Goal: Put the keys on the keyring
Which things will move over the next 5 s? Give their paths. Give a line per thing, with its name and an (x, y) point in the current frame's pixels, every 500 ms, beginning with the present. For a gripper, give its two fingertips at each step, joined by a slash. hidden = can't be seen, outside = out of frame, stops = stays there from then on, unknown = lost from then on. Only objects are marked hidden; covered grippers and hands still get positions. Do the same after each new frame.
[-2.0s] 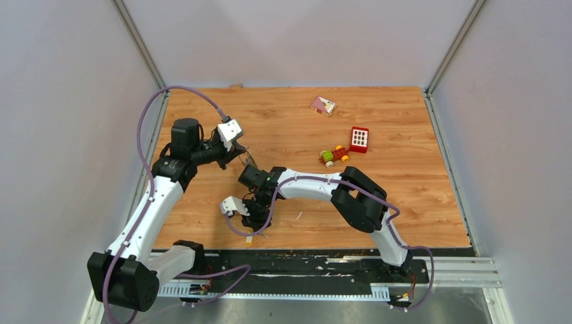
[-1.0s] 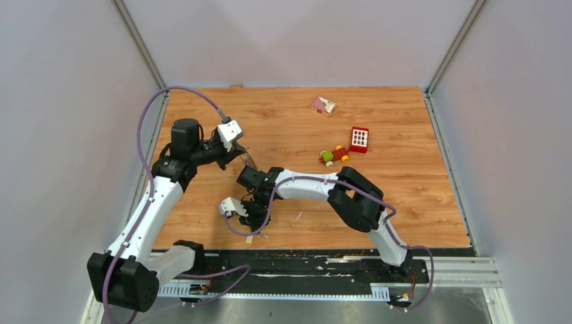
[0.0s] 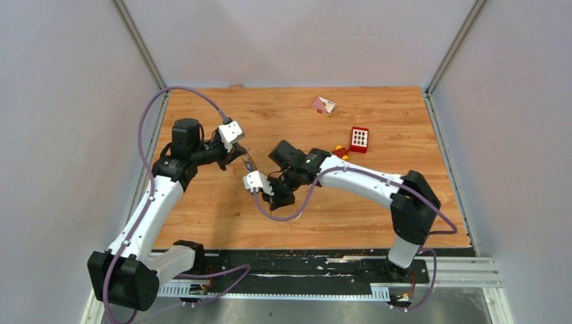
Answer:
metal keyring with tagged keys: (250, 164) (270, 176) (275, 182) stops
yellow-tagged key: (271, 209) (285, 184) (286, 174) (283, 173) (281, 173) (281, 175) stops
robot's left gripper: (246, 151)/(246, 151) (264, 158)/(264, 158) (274, 168)/(274, 168) stops
robot's right gripper: (271, 209)/(271, 209) (287, 177)/(287, 177) (287, 166)/(287, 166) (282, 164)/(282, 163) (279, 165)/(279, 165) (278, 167)/(278, 166) (278, 167)/(278, 166) (277, 166)/(277, 166) stops

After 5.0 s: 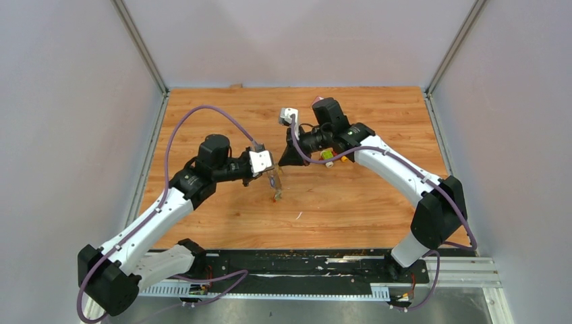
metal keyring with tagged keys: (275, 183) (279, 183) (283, 189) (288, 189) (292, 190) (292, 191) (294, 191) stops
yellow-tagged key: (278, 177) (281, 179) (286, 184) (291, 185) (295, 186) stops
robot's left gripper: (273, 168)/(273, 168) (277, 171)/(277, 171) (282, 176)/(282, 176) (290, 175)/(290, 175) (291, 175)/(291, 175) (291, 176)/(291, 176) (291, 176)/(291, 176) (290, 172)/(290, 180) (293, 173)/(293, 175) stops
robot's right gripper: (280, 162)/(280, 162) (281, 167)/(282, 165) (291, 179)/(290, 165) (294, 177)/(294, 164) (293, 176)/(293, 170) (293, 175)/(292, 171) (293, 174)/(293, 173) (297, 176)/(297, 175) (296, 176)/(296, 175) (295, 176)/(295, 175) (296, 179)/(297, 170)

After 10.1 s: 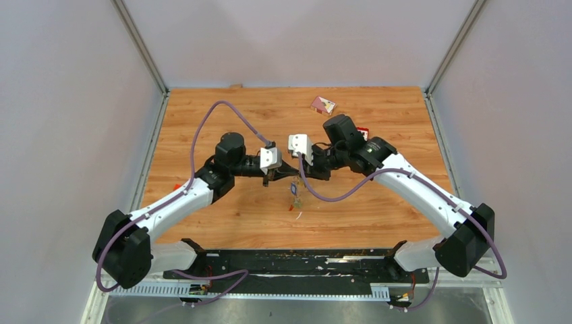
robot's right gripper: (300, 176)/(300, 174) (304, 185)/(304, 175) (302, 184)/(302, 182) (301, 185)/(301, 184) (300, 191)/(299, 181) (302, 185)/(301, 177) (299, 183)/(299, 179) (301, 180)/(301, 180) (303, 176)/(303, 175) stops

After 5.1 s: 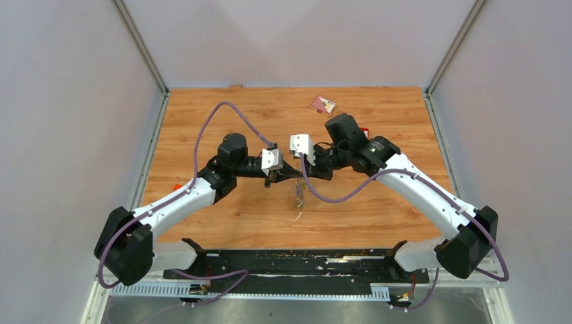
robot's right gripper: (302, 175)/(302, 175) (302, 179)/(302, 176) (304, 182)/(304, 177) (301, 186)/(301, 185) (300, 190)/(300, 183) (300, 188)/(300, 179) (299, 184)/(299, 183) (303, 177)/(303, 177) stops

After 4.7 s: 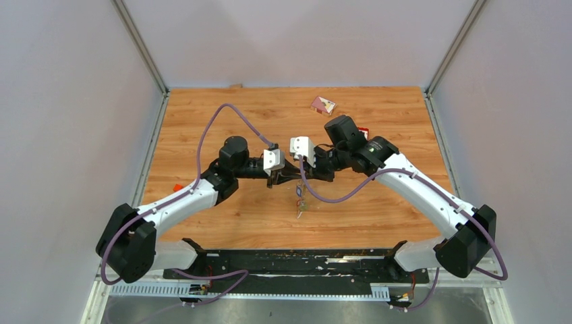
yellow-tagged key: (303, 188) (303, 188) (301, 194) (300, 195) (299, 197) (299, 200) (299, 198) (300, 198) (304, 195) stops
robot's left gripper: (303, 173)/(303, 176) (303, 175)/(303, 175) (301, 181)/(301, 181) (301, 181)/(301, 181) (300, 186)/(300, 186) (300, 186)/(300, 186) (300, 185)/(300, 185) (300, 184)/(300, 184) (300, 180)/(300, 180) stops
robot's right gripper: (305, 177)/(305, 176) (304, 178)/(304, 176) (305, 190)/(305, 180) (303, 188)/(303, 186) (304, 193)/(303, 183) (304, 188)/(304, 178) (302, 189)/(301, 182) (301, 187)/(301, 185) (303, 183)/(303, 182) stops

